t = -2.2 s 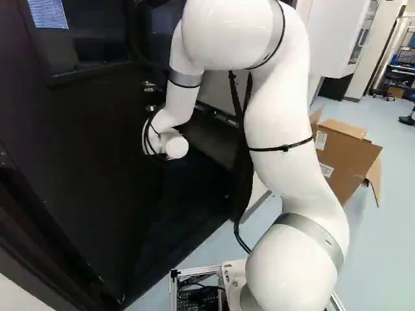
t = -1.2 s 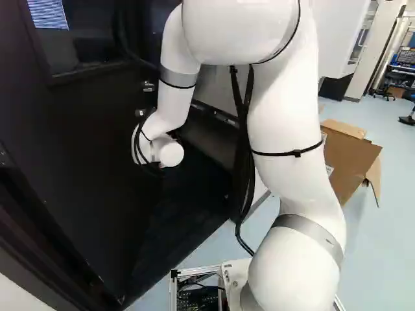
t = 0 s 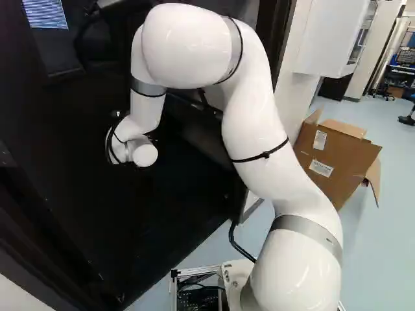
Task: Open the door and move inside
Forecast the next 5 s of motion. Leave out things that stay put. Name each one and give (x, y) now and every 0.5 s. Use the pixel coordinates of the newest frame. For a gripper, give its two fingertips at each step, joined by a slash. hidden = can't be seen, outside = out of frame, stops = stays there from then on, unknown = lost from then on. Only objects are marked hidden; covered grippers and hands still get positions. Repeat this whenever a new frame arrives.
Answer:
dark door with window: (89, 124) (81, 125) (66, 126) (49, 129) (36, 132) (35, 133) stops
robot's right gripper: (118, 129)/(145, 127) (103, 130)/(132, 127) (83, 132)/(114, 126) (82, 131)/(113, 126) (93, 131)/(124, 126) (99, 133)/(129, 127) (108, 135)/(138, 128) (120, 134)/(149, 128) (132, 133)/(160, 128) (142, 132)/(170, 128) (151, 131)/(178, 127)

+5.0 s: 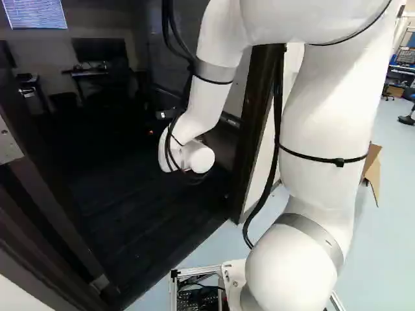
dark door with window: (32, 133) (32, 133) (32, 133) (32, 133) (32, 133) (32, 133) (32, 133) (32, 133) (41, 131) (63, 126) (86, 122)
robot's right gripper: (151, 131)/(178, 127) (158, 131)/(185, 126) (164, 131)/(190, 125) (171, 131)/(197, 125) (182, 130)/(208, 125) (193, 129)/(218, 125) (202, 129)/(228, 127) stops

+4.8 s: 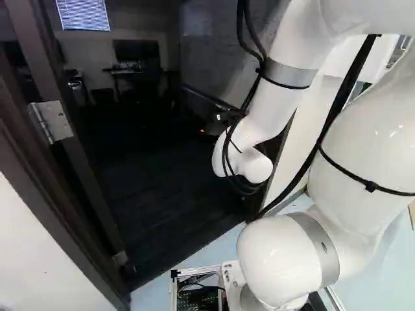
dark door with window: (78, 123) (97, 121) (117, 118) (114, 121) (103, 127) (88, 136) (77, 145) (67, 154) (58, 164) (50, 175) (40, 190)

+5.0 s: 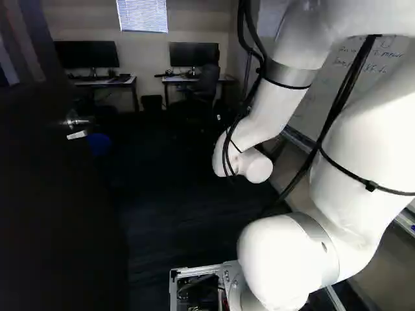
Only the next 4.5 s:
dark door with window: (40, 190) (31, 214) (26, 243) (23, 260) (22, 267) stops
robot's right gripper: (202, 129)/(229, 127) (202, 129)/(229, 127) (202, 129)/(229, 127) (202, 129)/(229, 127) (202, 129)/(229, 127) (202, 130)/(229, 127) (205, 131)/(231, 129) (210, 136)/(237, 134) (214, 140)/(242, 139) unknown

